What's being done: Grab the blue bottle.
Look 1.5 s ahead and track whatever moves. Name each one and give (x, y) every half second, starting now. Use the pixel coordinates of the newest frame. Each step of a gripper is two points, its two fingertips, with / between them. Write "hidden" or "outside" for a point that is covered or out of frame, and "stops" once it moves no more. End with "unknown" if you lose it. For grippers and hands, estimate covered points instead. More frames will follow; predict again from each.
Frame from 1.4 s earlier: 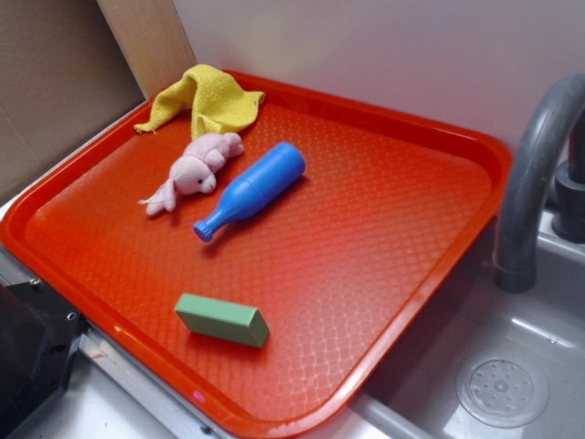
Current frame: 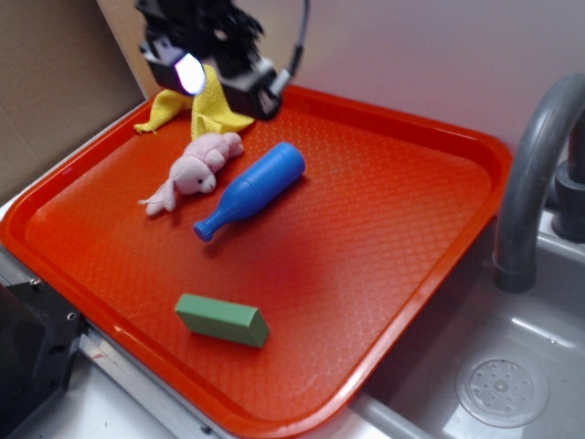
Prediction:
blue plastic bottle: (255, 187) (254, 187) (251, 187) (233, 196)
robot's right gripper: (199, 86)/(257, 103) (231, 148)/(284, 173) (243, 175)/(290, 201) (238, 176)/(274, 202)

